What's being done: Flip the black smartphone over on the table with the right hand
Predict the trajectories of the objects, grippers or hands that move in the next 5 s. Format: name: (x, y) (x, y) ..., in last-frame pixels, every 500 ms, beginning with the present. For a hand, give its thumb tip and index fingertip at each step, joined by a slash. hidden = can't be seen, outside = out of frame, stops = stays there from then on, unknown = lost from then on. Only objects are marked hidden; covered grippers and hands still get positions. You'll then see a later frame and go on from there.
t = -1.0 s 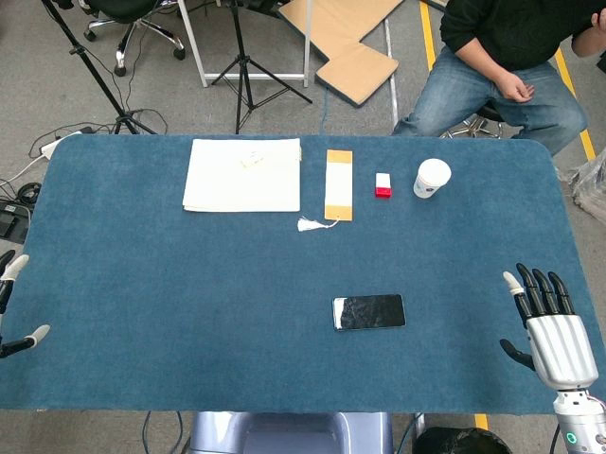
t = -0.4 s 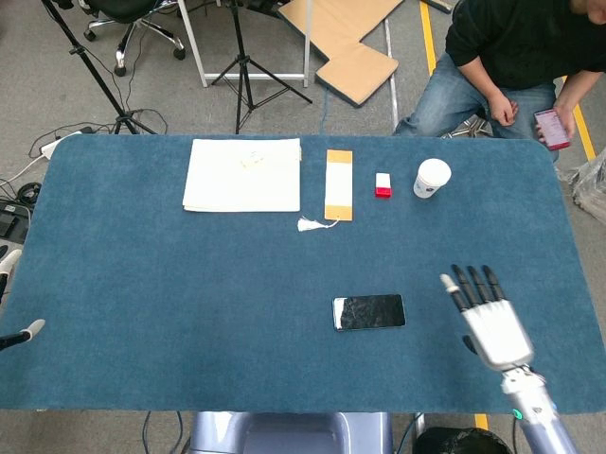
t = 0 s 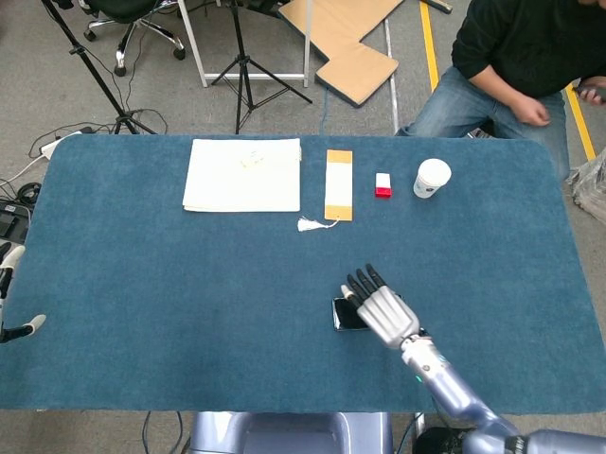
black smartphone with blue back: (369, 312) (369, 312) (369, 312) (369, 311) (363, 310) (355, 301) (346, 289) (344, 286) (362, 291) (379, 293) (382, 296)
left robot hand: (44, 317)/(24, 247) (46, 317)/(26, 248) (48, 317)/(28, 248) (50, 317)/(31, 248) (50, 317)/(33, 248) (52, 318)/(35, 249) (53, 319)/(37, 250) (56, 320)/(41, 252) (60, 322)/(45, 253) (62, 321)/(47, 253) (63, 317)/(47, 250)
right robot hand: (361, 320)/(343, 288) (335, 324)/(317, 300) (338, 325)/(322, 302) (339, 324)/(325, 298) (336, 322)/(323, 294) (336, 313)/(322, 278) (338, 301)/(332, 254) (345, 290)/(350, 245) (368, 283)/(379, 244) (400, 284)/(413, 236) (434, 294)/(438, 232)
human hand on the left: (548, 117)/(547, 123) (571, 99)/(569, 104) (562, 83)/(559, 88) outside outside outside outside outside outside outside outside
human hand on the right: (583, 82)/(578, 91) (603, 48)/(598, 37) (600, 30)/(585, 15) (601, 23)/(585, 6) (601, 38)/(585, 20) (598, 45)/(579, 28) (592, 37)/(571, 24) (589, 31)/(566, 21) (586, 30)/(564, 20) stops

